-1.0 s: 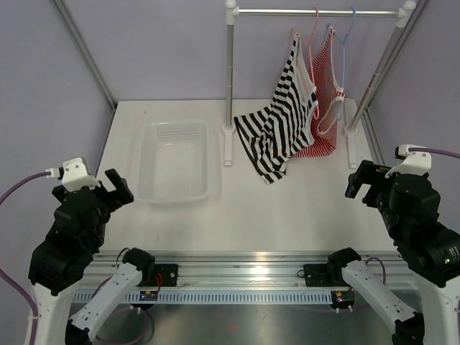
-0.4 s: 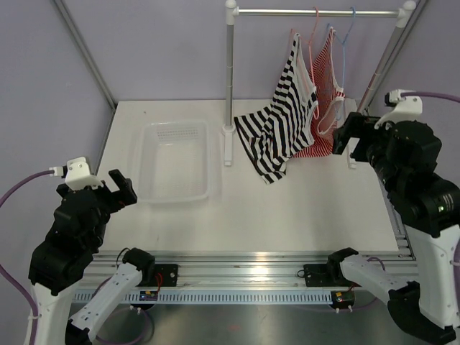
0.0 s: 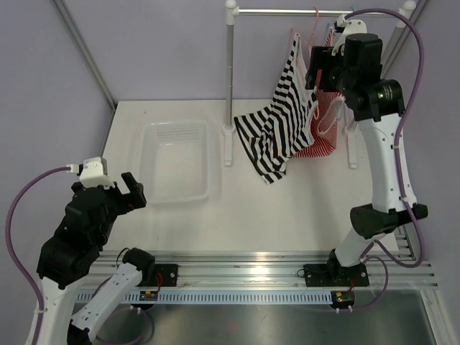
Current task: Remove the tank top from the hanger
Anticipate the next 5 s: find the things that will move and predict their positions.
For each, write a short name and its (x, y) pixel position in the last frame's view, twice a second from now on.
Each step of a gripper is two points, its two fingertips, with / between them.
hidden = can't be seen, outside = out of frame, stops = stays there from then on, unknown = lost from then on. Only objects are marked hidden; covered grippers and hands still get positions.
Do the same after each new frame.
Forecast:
black-and-white striped tank top: (282, 123) (282, 123) (282, 122) (285, 123) (294, 132) (302, 184) (300, 199) (298, 199) (292, 194) (287, 201) (282, 217)
pink hanger: (308, 60) (308, 60) (308, 58) (311, 61) (320, 78) (333, 150) (331, 175) (330, 178) (322, 176) (323, 147) (325, 89)
robot's left gripper: (110, 190)/(141, 184) (115, 193)/(145, 188) (116, 193)/(146, 188) (121, 194)/(150, 190) (146, 175)/(172, 174) (228, 143)/(255, 153) (276, 126)/(302, 140) (290, 132)/(291, 132) (258, 105)/(258, 105) (256, 140)/(256, 140) (252, 174)/(252, 174)
robot's right gripper: (308, 76)/(335, 76) (305, 76)/(318, 75) (308, 75)/(308, 75) (316, 62)/(316, 62) (322, 102)/(322, 102) (337, 170)/(337, 170) (331, 188)/(331, 188) (329, 190)/(329, 190) (328, 199)/(328, 199) (332, 186)/(332, 186) (319, 115)/(319, 115)

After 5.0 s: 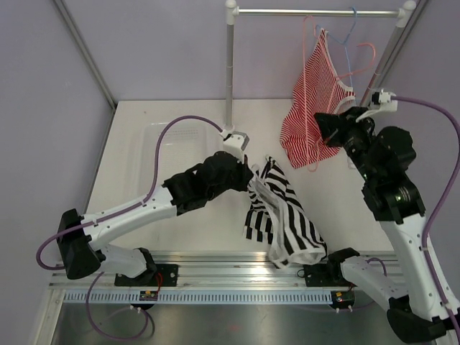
black-and-white striped tank top: (282, 217) (272, 220) (272, 220) (272, 220) (273, 220) (278, 221) (259, 178) (207, 153) (190, 162) (173, 169) (172, 169)
pink hanger: (325, 89) (318, 80) (313, 51) (308, 60) stops
robot's left gripper: (252, 174)/(252, 174) (225, 178)/(250, 186) (194, 184)/(219, 192) (198, 185)/(223, 194) (252, 200)/(273, 216) (276, 217)/(276, 218) (256, 157)/(256, 157) (164, 120)/(164, 120) (181, 138)/(181, 138) (148, 136)/(176, 132) (97, 171)/(129, 162)
robot's right gripper: (319, 115)/(319, 115) (315, 97)/(315, 97) (311, 65)/(311, 65) (295, 77)/(321, 77) (331, 103)/(364, 103) (321, 140)/(349, 134) (329, 147)/(358, 141) (324, 144)/(353, 138) (319, 145)/(347, 139) (323, 143)/(352, 143) (342, 158)/(375, 162)

